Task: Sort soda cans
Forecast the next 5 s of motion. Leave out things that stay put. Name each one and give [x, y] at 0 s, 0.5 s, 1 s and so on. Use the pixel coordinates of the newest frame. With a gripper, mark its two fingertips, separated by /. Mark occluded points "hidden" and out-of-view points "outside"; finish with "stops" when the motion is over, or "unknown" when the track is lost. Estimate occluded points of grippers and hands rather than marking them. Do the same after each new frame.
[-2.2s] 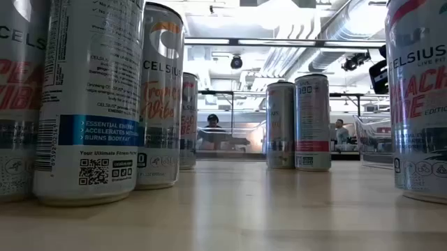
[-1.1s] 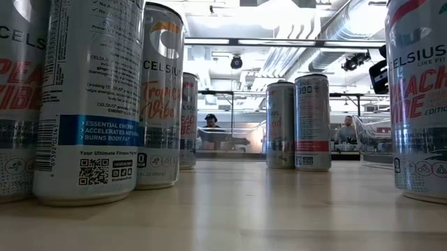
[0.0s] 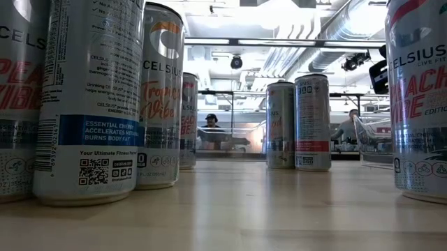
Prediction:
robot's left gripper: outside outside [167, 24]/[153, 10] [166, 62]/[155, 51] [168, 76]/[160, 70] [167, 73]/[164, 68] [165, 78]/[163, 72] [163, 101]/[161, 98] [160, 92]/[158, 89] outside [79, 18]/[61, 4]

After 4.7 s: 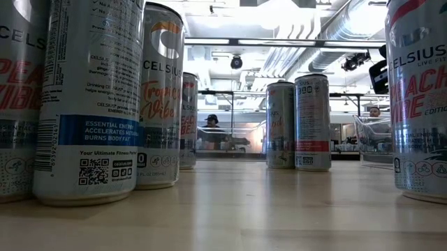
robot's left gripper: outside [72, 41]/[55, 32] [73, 69]/[57, 61] [73, 73]/[62, 63] [75, 80]/[68, 73] [73, 82]/[62, 73] [66, 61]/[53, 49] [60, 81]/[53, 82] [49, 112]/[53, 108] [40, 140]/[47, 140] [55, 124]/[57, 124]

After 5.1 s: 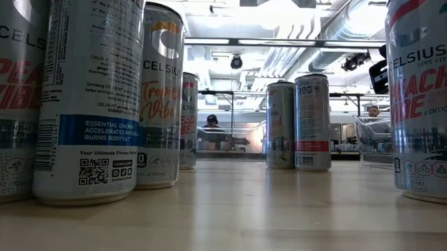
silver Celsius can: hidden hidden [154, 33] [159, 36] [162, 29] [161, 31] [160, 32] [160, 32] [165, 33] [189, 36] [224, 2]
robot's left gripper: [61, 109]/[63, 110] [118, 43]/[121, 34] [140, 41]/[138, 31] [152, 43]/[149, 36] [153, 36]/[149, 29] [154, 36]/[148, 31] [153, 37]/[146, 36] [154, 36]/[147, 36] [154, 36]/[148, 36] [131, 24]/[129, 25] outside
robot's right gripper: [382, 52]/[382, 52] [382, 52]/[382, 52] [379, 40]/[379, 40] outside outside outside [198, 28]/[201, 42] [177, 9]/[183, 28] [170, 9]/[174, 23] [193, 19]/[205, 17] outside

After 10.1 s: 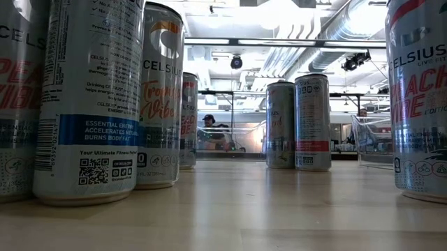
robot's left gripper: outside [46, 43]/[21, 28] [40, 64]/[11, 51] [37, 69]/[8, 56] [42, 59]/[20, 45] [37, 78]/[14, 66] [30, 81]/[0, 63] [41, 48]/[13, 23] [95, 23]/[86, 10] [153, 9]/[153, 3] [153, 25]/[155, 22]
robot's right gripper: outside outside outside outside outside outside outside outside outside [252, 29]/[268, 46] [267, 81]/[281, 83]

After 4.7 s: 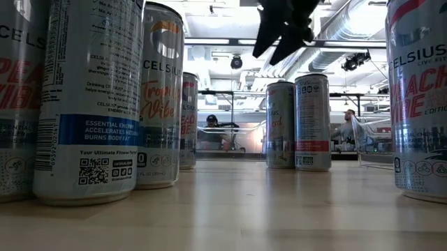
Celsius Tropical Vibe can: [281, 125] [281, 125] [281, 125] [254, 89] [248, 100] [245, 107] [244, 109] [244, 109] [244, 109] [243, 109] [244, 82]
robot's left gripper: [156, 20]/[157, 17] [150, 21]/[152, 19] [146, 20]/[148, 18] [144, 20]/[146, 20] [143, 18]/[144, 18] [143, 17]/[144, 17] [156, 0]/outside outside [265, 47]/[259, 29] [259, 52]/[252, 35] [256, 42]/[250, 28]
robot's right gripper: [256, 57]/[271, 64] [270, 86]/[284, 89] [271, 104]/[281, 103] [246, 60]/[252, 67] [246, 61]/[241, 71] [244, 68]/[238, 80] outside/[246, 8] outside/[312, 6] outside stops

